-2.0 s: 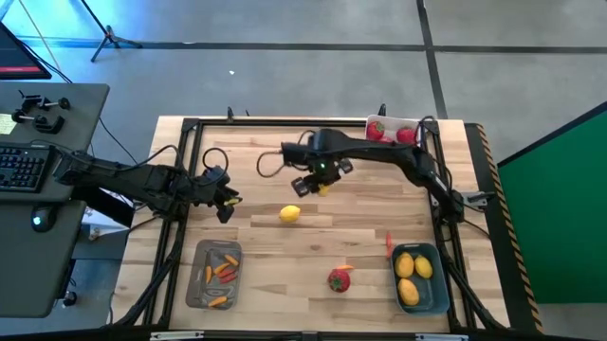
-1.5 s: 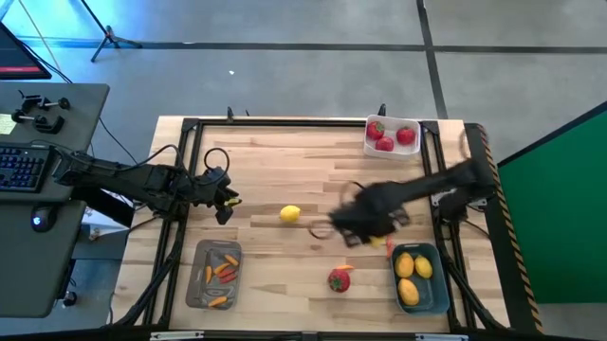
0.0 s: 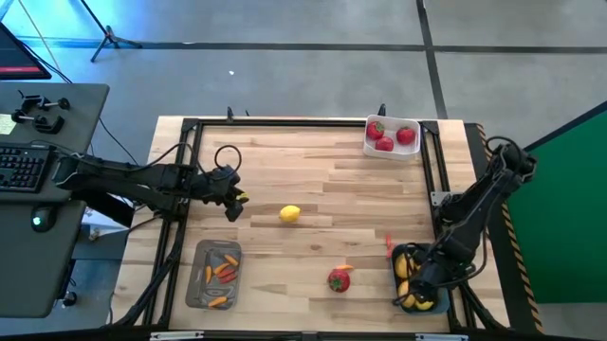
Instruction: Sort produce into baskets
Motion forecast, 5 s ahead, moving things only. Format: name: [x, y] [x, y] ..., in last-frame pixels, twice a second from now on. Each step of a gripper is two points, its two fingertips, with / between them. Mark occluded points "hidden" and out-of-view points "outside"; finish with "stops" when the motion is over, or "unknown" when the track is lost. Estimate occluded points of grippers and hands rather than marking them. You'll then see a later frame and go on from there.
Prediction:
small red carrot: [389, 241] [389, 241] [389, 241] [389, 241] [389, 241] hidden hidden [294, 195] [293, 204] stops
robot's left gripper: [245, 194]/[248, 199] [245, 192]/[245, 193] [243, 193]/[243, 193] [243, 192]/[243, 192] [243, 192]/[243, 192] [243, 194]/[243, 194] [259, 205]/[259, 206] [283, 194]/[282, 200] [296, 200]/[294, 206] stops
robot's right gripper: [433, 301]/[451, 290] [402, 277]/[419, 268] [374, 238]/[391, 229] [380, 237]/[390, 231] [385, 243]/[392, 241] [382, 239]/[383, 239] [308, 208]/[308, 208] [293, 199]/[293, 199] [290, 209]/[290, 209] stops

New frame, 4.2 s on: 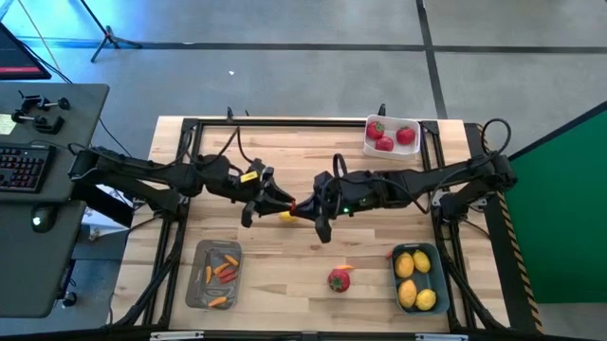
small red carrot: [293, 207] [291, 207] [291, 208] [290, 209] [290, 209] [290, 209] [263, 226] [227, 258] [218, 273] [225, 276] [231, 279]
robot's left gripper: [296, 200]/[294, 206] [295, 201]/[292, 207] [295, 201]/[292, 207] [292, 188]/[289, 194] [297, 204]/[294, 209] [296, 208]/[296, 208] [279, 213]/[279, 213] [226, 267]/[226, 267] [220, 271]/[220, 271] [213, 274]/[213, 280] [212, 268]/[211, 276]
robot's right gripper: [290, 209]/[290, 209] [289, 210]/[289, 210] [289, 211]/[289, 211] [289, 215]/[289, 215] [289, 213]/[289, 213] [289, 212]/[289, 211] [294, 219]/[297, 209] [305, 223]/[309, 210] [306, 216]/[311, 203] [301, 227]/[307, 213] [294, 222]/[298, 204]

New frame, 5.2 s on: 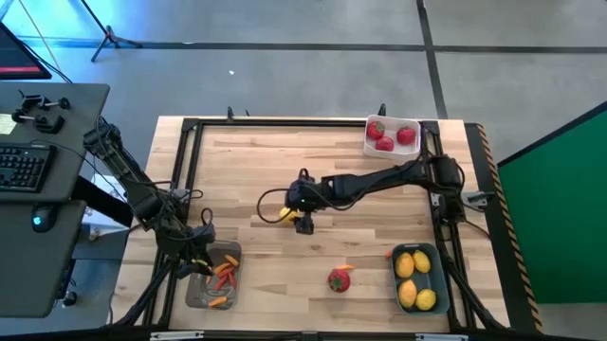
yellow lemon: [290, 213] [291, 216] [296, 218] hidden hidden hidden hidden [425, 280] stops
robot's left gripper: [212, 267]/[210, 275] [212, 267]/[211, 275] [221, 253]/[219, 259] [238, 219]/[238, 225] [242, 208]/[242, 214] [243, 205]/[244, 210] stops
robot's right gripper: [289, 218]/[291, 200] [290, 226]/[289, 208] [292, 223]/[294, 216] [333, 251]/[339, 245] [404, 285]/[414, 282] [419, 284]/[431, 281] [408, 272]/[422, 259] [381, 253]/[382, 238] [383, 253]/[380, 242] [390, 258]/[386, 248] [387, 255]/[386, 252]

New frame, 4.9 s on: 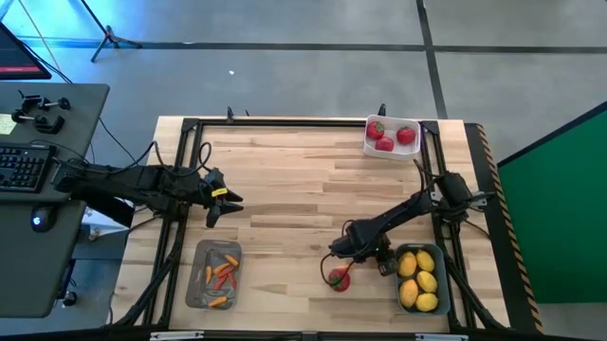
robot's left gripper: [242, 201]/[243, 207] [243, 200]/[243, 207] [236, 196]/[235, 203] [231, 188]/[231, 194] [231, 179]/[232, 186] [231, 179]/[232, 186] [228, 177]/[228, 184] [227, 176]/[227, 183] [227, 171]/[228, 178] [234, 172]/[236, 180] [237, 169]/[240, 176]
robot's right gripper: [388, 256]/[386, 251] [381, 256]/[381, 256] [308, 248]/[308, 248] [244, 233]/[244, 233] [225, 249]/[225, 248] [219, 251]/[227, 244] [273, 259]/[284, 250] [336, 291]/[345, 278] [330, 270]/[331, 254] [329, 262]/[326, 247] [347, 299]/[340, 278]

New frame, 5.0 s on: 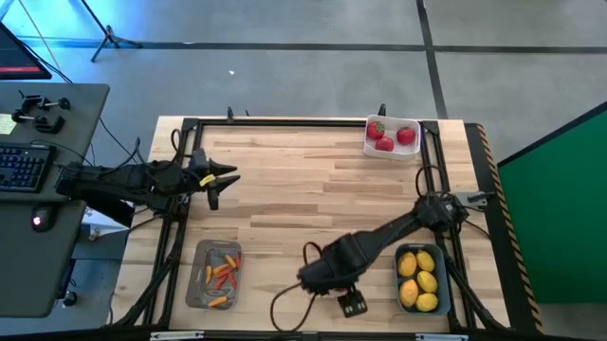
robot's left gripper: [237, 169]/[240, 176] [240, 179]/[241, 186] [240, 181]/[241, 189] [240, 181]/[241, 189] [240, 183]/[241, 190] stops
robot's right gripper: [347, 299]/[340, 278] [340, 301]/[341, 277] [342, 305]/[340, 282] [336, 291]/[334, 269] [345, 289]/[342, 268] [344, 289]/[342, 272] [336, 287]/[337, 271] [324, 218]/[332, 204] [368, 138]/[380, 129] [396, 141]/[409, 135] [397, 138]/[411, 135]

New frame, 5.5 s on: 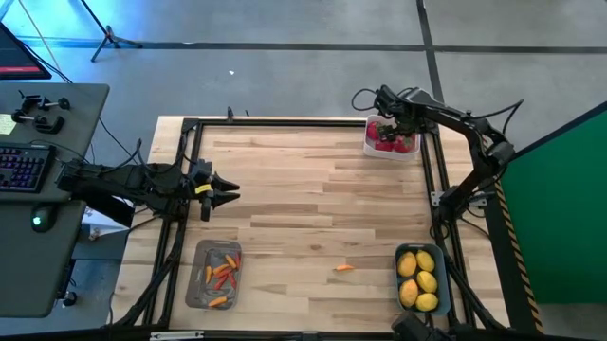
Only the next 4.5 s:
robot's right gripper: [396, 138]/[416, 133] [403, 141]/[405, 141] [400, 134]/[401, 134] [406, 135]/[406, 135] [401, 138]/[412, 135] [411, 145]/[412, 145] [406, 130]/[410, 129] [372, 148]/[380, 143] [345, 223]/[347, 218] [342, 277]/[343, 266]

